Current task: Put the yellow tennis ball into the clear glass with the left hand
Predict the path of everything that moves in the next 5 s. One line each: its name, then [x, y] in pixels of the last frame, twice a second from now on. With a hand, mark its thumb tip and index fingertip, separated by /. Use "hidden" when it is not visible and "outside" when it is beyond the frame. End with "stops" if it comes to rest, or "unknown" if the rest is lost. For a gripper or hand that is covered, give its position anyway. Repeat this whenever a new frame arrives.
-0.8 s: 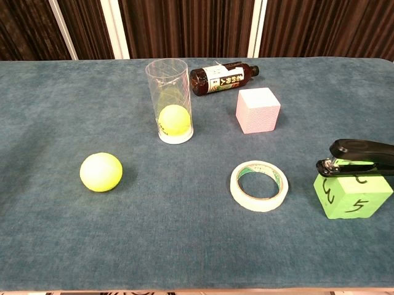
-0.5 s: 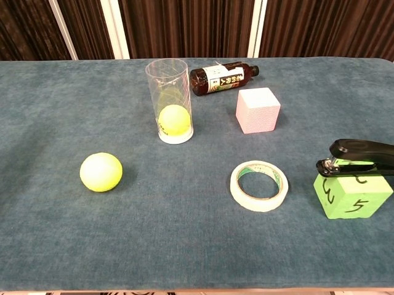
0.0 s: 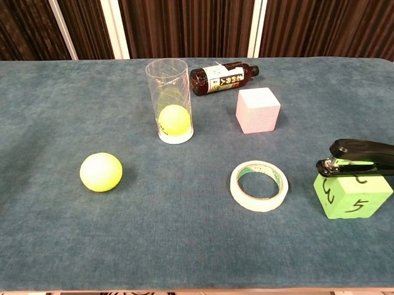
yellow tennis ball: [101, 172] [101, 172] [101, 172] [101, 172] [101, 172] [102, 170] [99, 92] [129, 48] [152, 46] [154, 57] [166, 87]
left robot hand: outside outside outside [60, 190]/[111, 134] [88, 200]/[130, 160] [94, 191]/[124, 163] [95, 116]/[121, 83] [126, 74]/[151, 37] [150, 70]/[173, 32] [151, 83]/[173, 39] [138, 65]/[163, 17]

